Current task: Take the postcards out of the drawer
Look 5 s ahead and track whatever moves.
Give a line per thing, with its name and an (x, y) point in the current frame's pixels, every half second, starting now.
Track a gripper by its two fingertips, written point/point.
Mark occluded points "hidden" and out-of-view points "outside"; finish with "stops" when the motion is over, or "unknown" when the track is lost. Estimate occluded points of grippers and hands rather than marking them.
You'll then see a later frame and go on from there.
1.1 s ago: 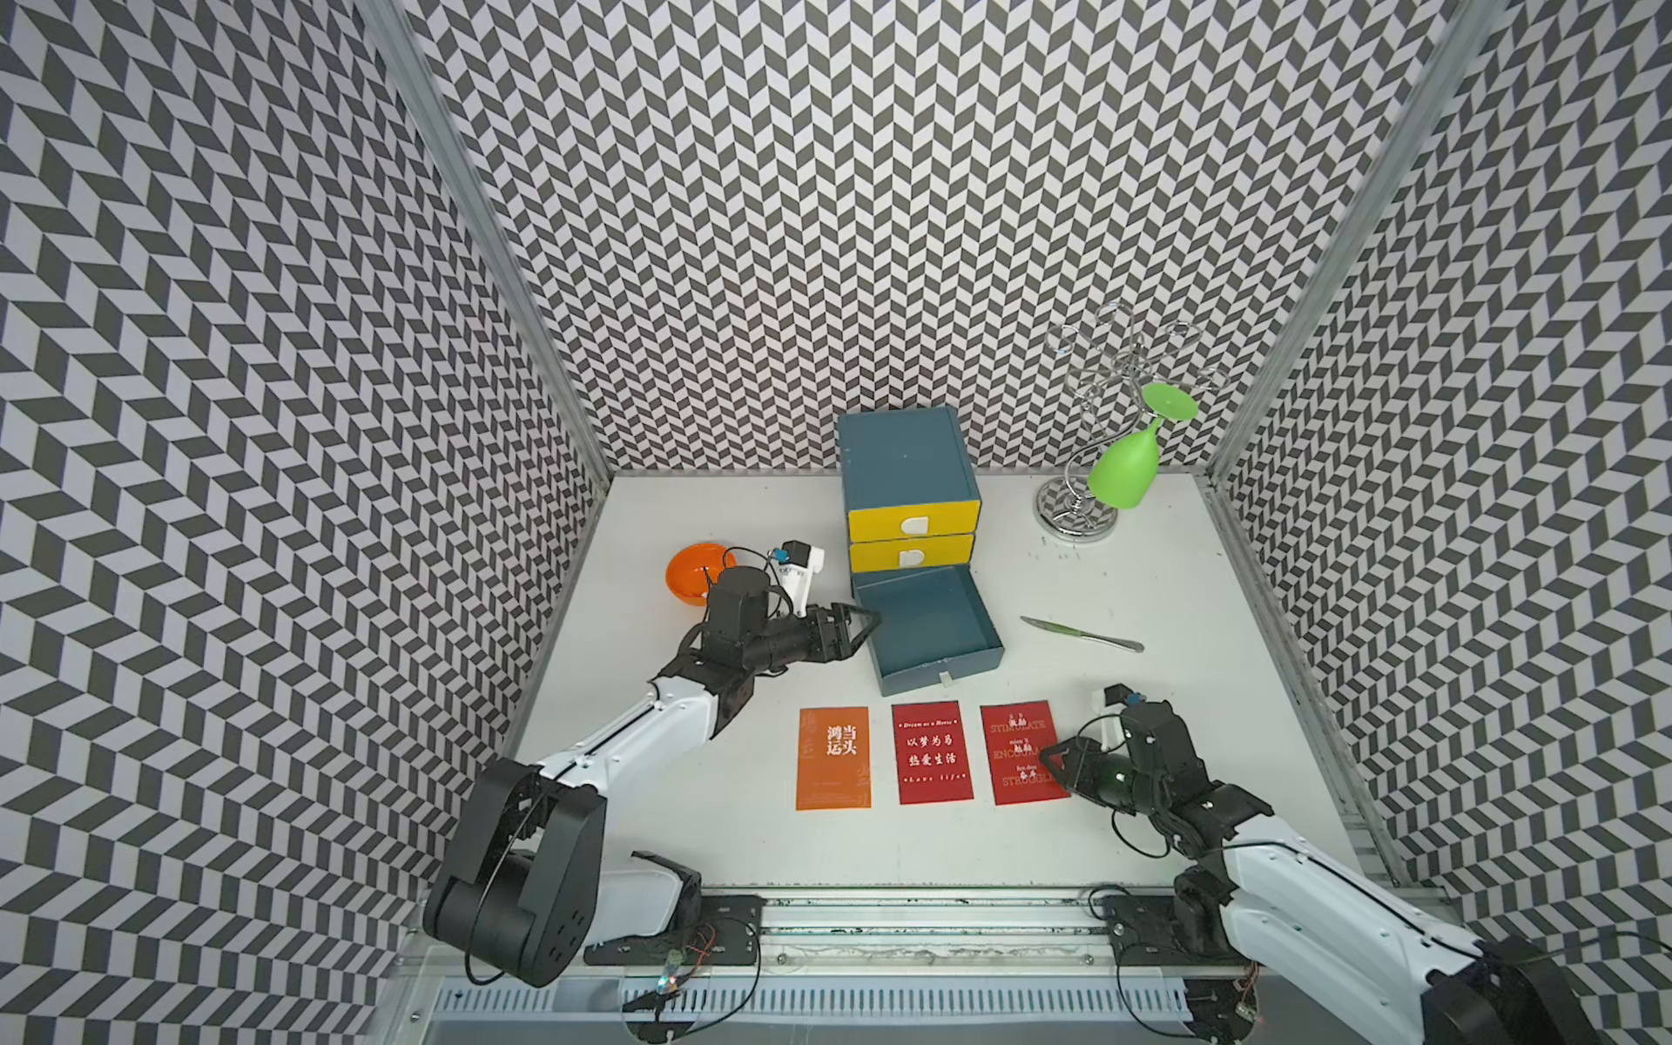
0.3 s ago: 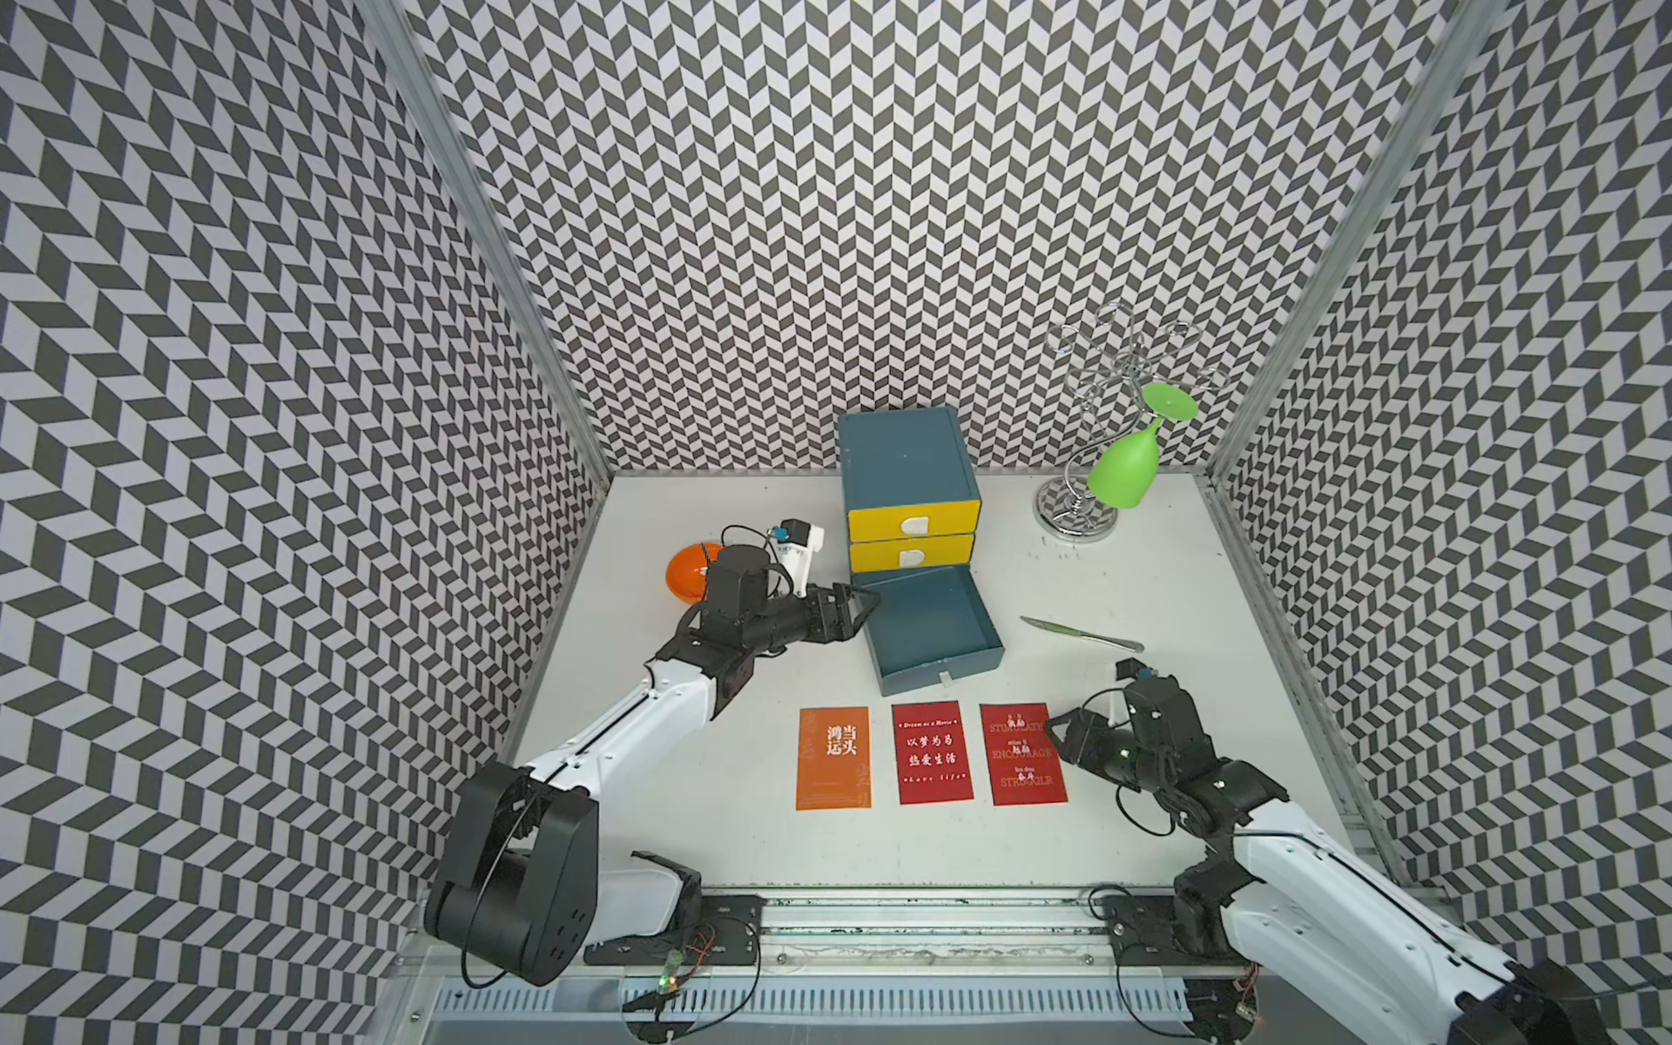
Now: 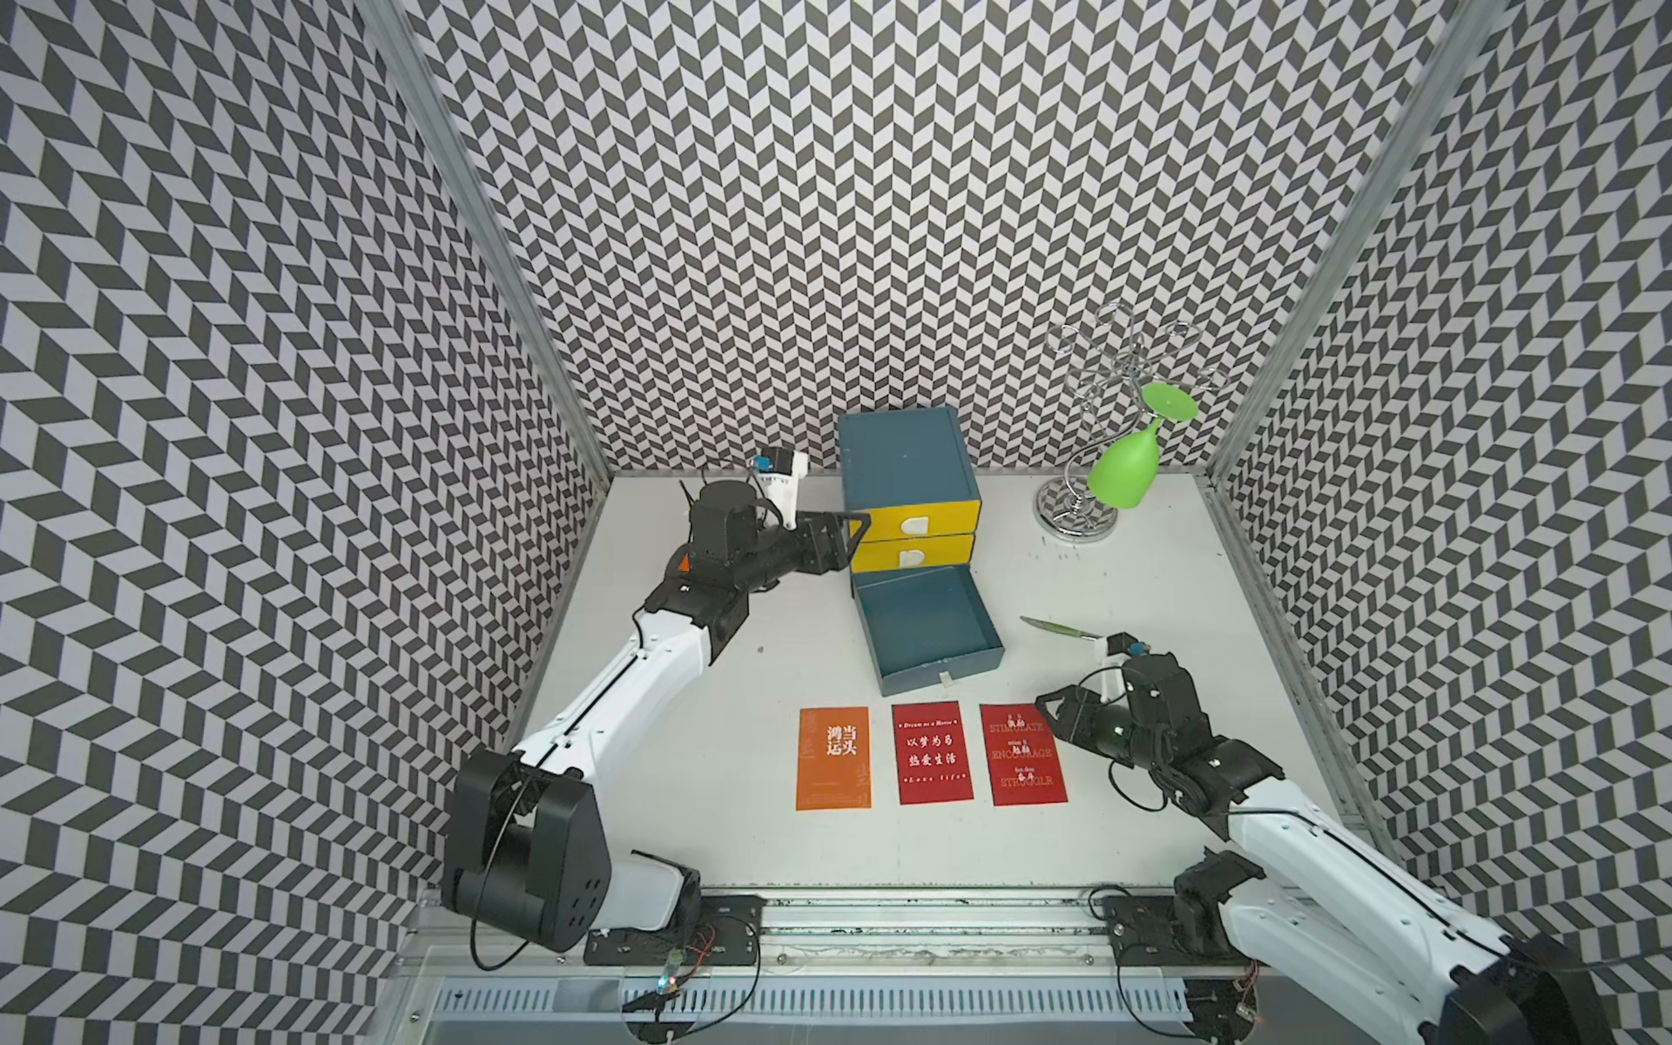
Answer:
blue-grey drawer: (927, 627) (926, 626) (925, 625) (922, 613) (916, 592) (913, 575) (910, 563) (908, 551) stops
robot's left gripper: (826, 517)/(867, 519) (819, 464)/(862, 465) (822, 469)/(864, 471) (828, 471)/(869, 473) (829, 472)/(870, 475) (831, 473)/(872, 476) (832, 474)/(872, 477) (833, 474)/(873, 478) (835, 475)/(874, 480) (832, 471)/(879, 475) (706, 464)/(771, 468)
robot's right gripper: (1036, 702)/(1058, 711) (999, 696)/(1014, 701) (967, 664)/(979, 668) (951, 653)/(963, 657) (934, 622)/(945, 626) (935, 611)/(942, 615) (949, 600)/(955, 605) (946, 588)/(951, 592) (945, 581)/(949, 585) (955, 579)/(959, 583) (1059, 560)/(1071, 563)

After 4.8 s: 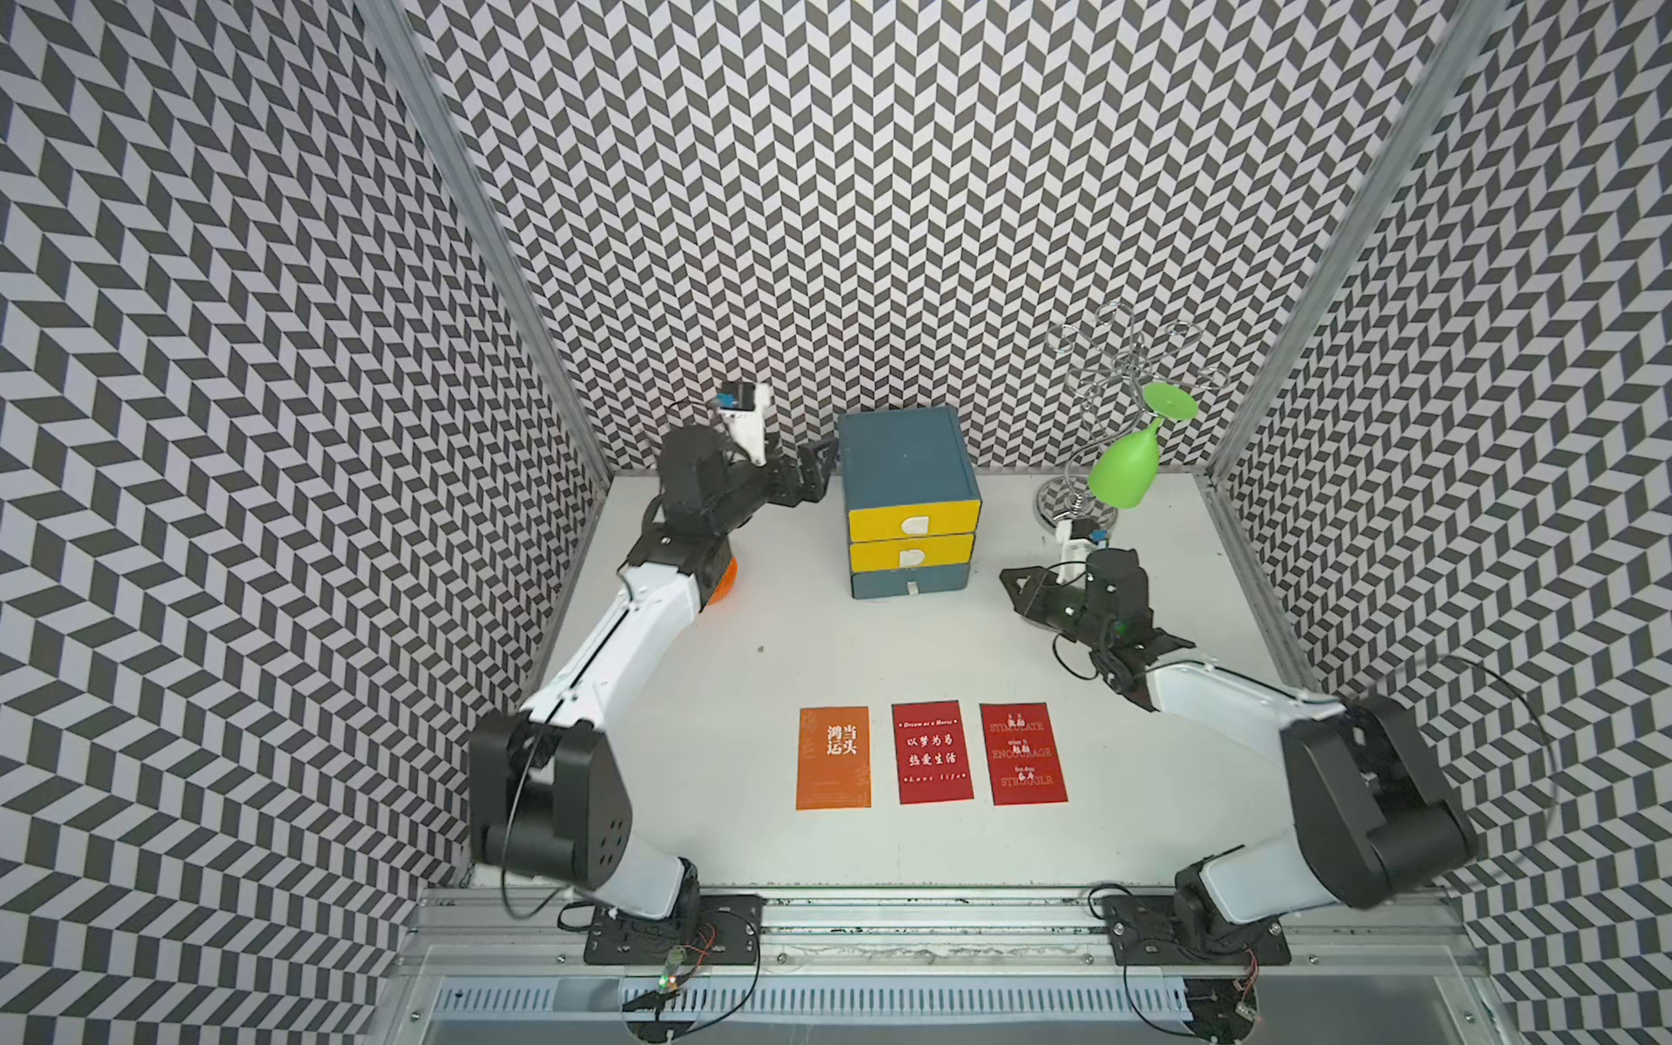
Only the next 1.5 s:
robot's left gripper: (776, 437)/(833, 443) (668, 607)/(729, 598) (680, 606)/(742, 606) (678, 597)/(741, 599)
robot's right gripper: (1004, 572)/(1010, 575) (1110, 590)/(1163, 598) (1110, 604)/(1178, 614) (1113, 591)/(1181, 600)

